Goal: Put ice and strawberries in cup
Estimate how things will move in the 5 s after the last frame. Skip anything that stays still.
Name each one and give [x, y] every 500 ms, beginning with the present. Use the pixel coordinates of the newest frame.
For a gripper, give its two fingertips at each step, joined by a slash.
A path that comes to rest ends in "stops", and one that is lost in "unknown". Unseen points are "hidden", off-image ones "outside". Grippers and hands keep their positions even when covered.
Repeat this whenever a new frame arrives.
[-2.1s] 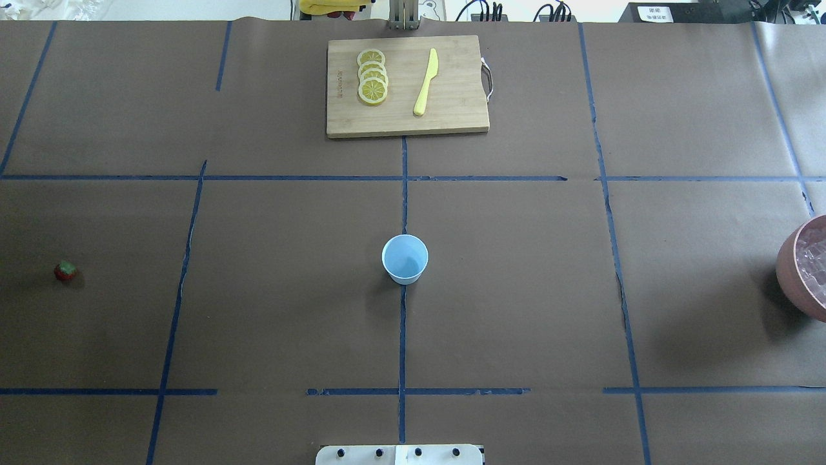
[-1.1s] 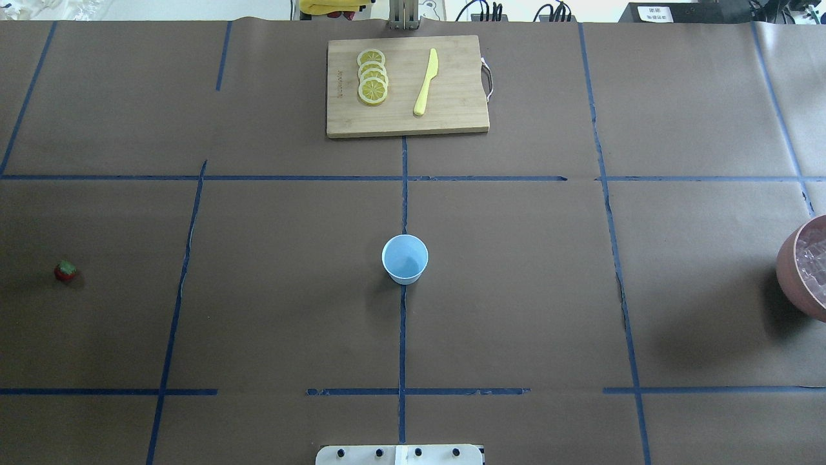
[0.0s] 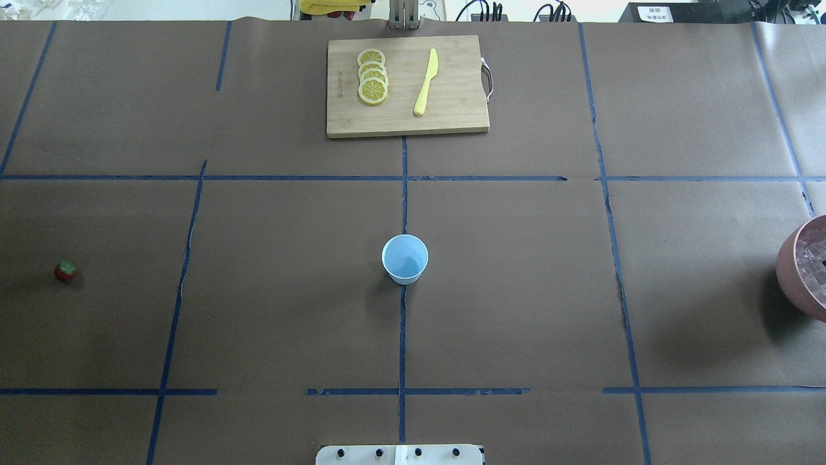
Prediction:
clear ice cube: hidden hidden hidden [805, 201] [724, 193] hidden hidden hidden hidden hidden [408, 270]
right gripper: outside outside outside [805, 204]/[809, 211] [722, 193]/[726, 201] [598, 214]/[610, 215] [477, 244]/[494, 243] [407, 255]/[424, 255] [391, 253]/[412, 253] [386, 252]/[424, 252] [448, 226]/[502, 225]

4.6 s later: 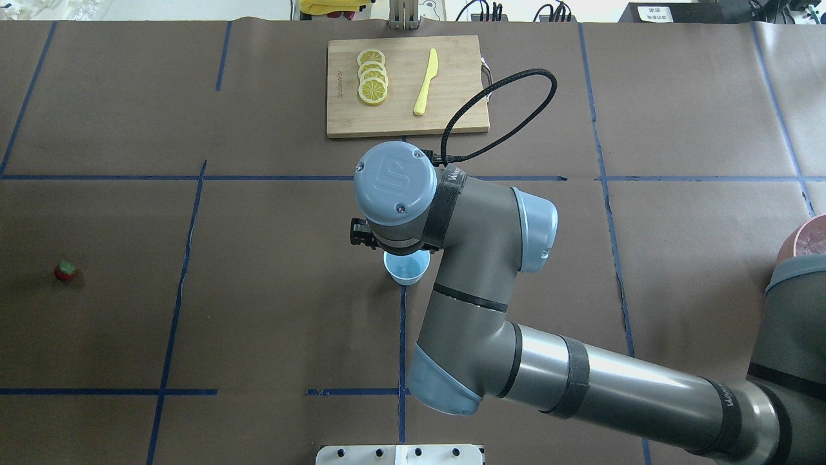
right gripper: [385, 252]/[426, 252] [462, 221]/[519, 219] [619, 208]/[650, 212] [750, 200]/[756, 208] outside outside outside outside outside outside outside

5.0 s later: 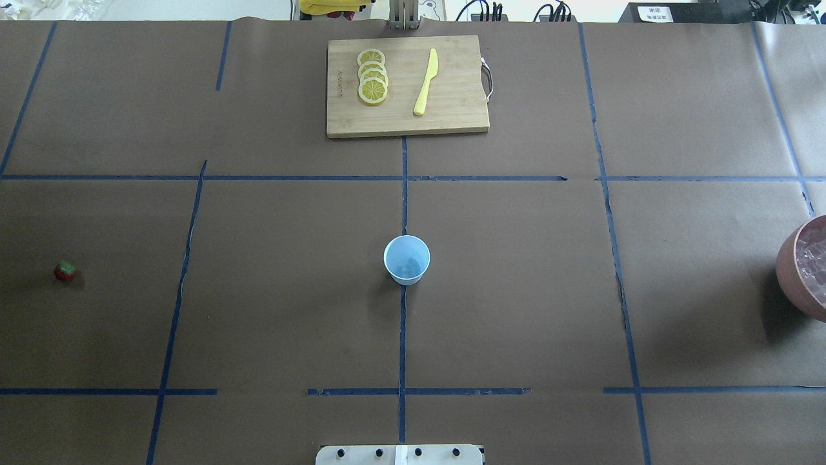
clear ice cube: hidden hidden hidden hidden hidden hidden [693, 189] [573, 204] [447, 227] hidden [412, 267]
right gripper: outside outside outside outside outside outside [689, 192]/[701, 195] [566, 206]/[583, 205] [438, 228]/[456, 228] [396, 251]/[415, 251] [392, 258]/[418, 258]

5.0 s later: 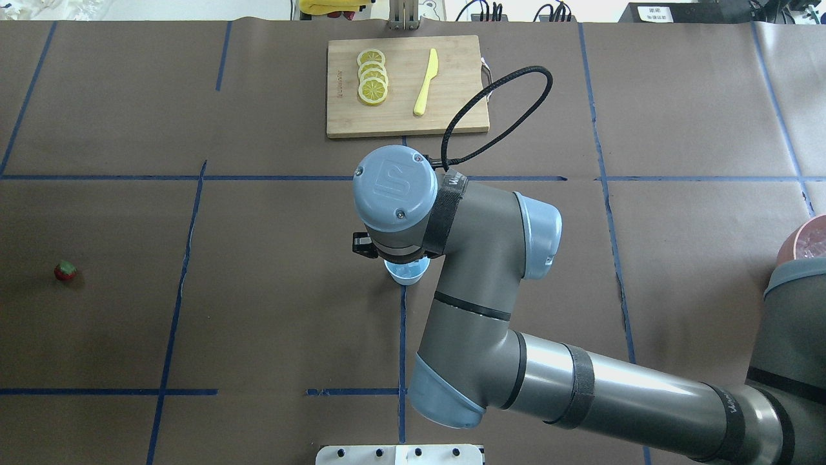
right gripper: [392, 258]/[418, 258] [389, 246]/[445, 244] [503, 219]/[560, 212] [699, 217]/[714, 216] outside outside outside outside outside outside outside

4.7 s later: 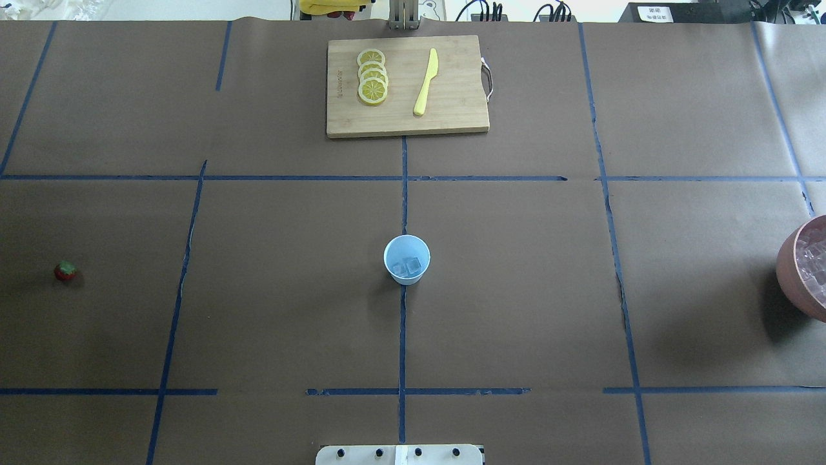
clear ice cube: hidden [789, 187] [696, 176] [566, 196] [474, 225] [418, 245] hidden hidden [405, 264] stops
right gripper: outside [790, 190]/[795, 199] [698, 181]/[709, 184] [560, 200]/[577, 200] [465, 226]/[483, 226] [408, 247]/[425, 247] [400, 254]/[416, 254] [386, 247]/[426, 249] [405, 203]/[466, 204] [518, 138]/[576, 132] [701, 107]/[722, 109]

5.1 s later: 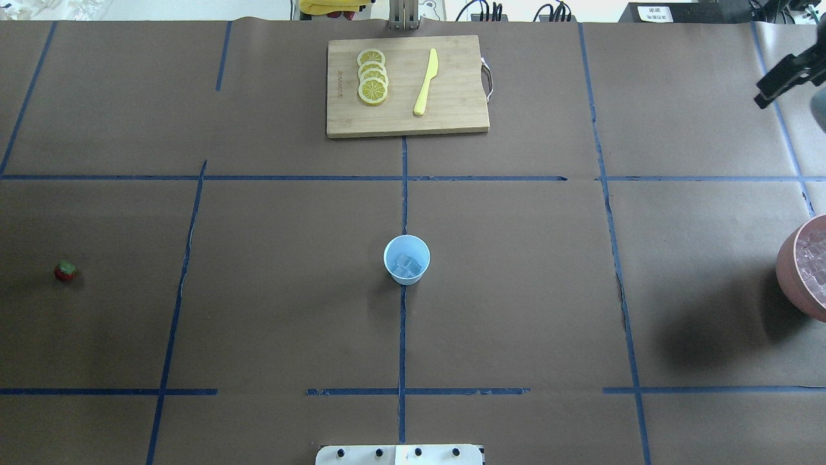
left gripper: outside outside outside outside outside [70, 264]/[63, 256] [78, 275]/[66, 267] [78, 278]/[67, 271] [80, 272]/[73, 265] [129, 254]/[119, 249] [198, 232]/[184, 230]

